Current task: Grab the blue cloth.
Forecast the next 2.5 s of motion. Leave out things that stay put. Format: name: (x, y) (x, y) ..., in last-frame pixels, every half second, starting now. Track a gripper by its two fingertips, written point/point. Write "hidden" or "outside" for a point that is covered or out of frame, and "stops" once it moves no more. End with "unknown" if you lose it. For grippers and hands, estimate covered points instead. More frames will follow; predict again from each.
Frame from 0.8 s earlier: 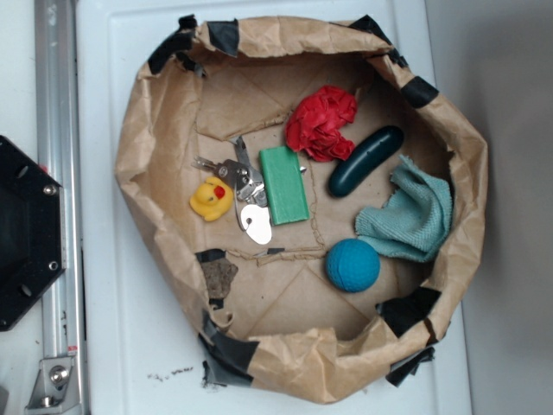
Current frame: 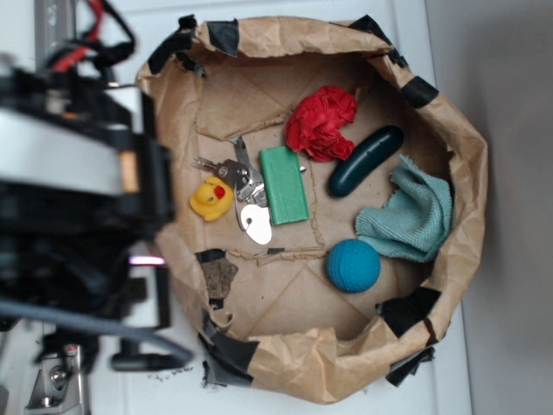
blue ball: (353, 265) (353, 265) (353, 265) (356, 268) (352, 262) (348, 282)
black robot gripper: (130, 117)/(145, 281) (255, 130)/(259, 277) (380, 143)/(373, 272) (416, 161)/(408, 264) (410, 197)/(407, 232) (385, 188)/(381, 218)

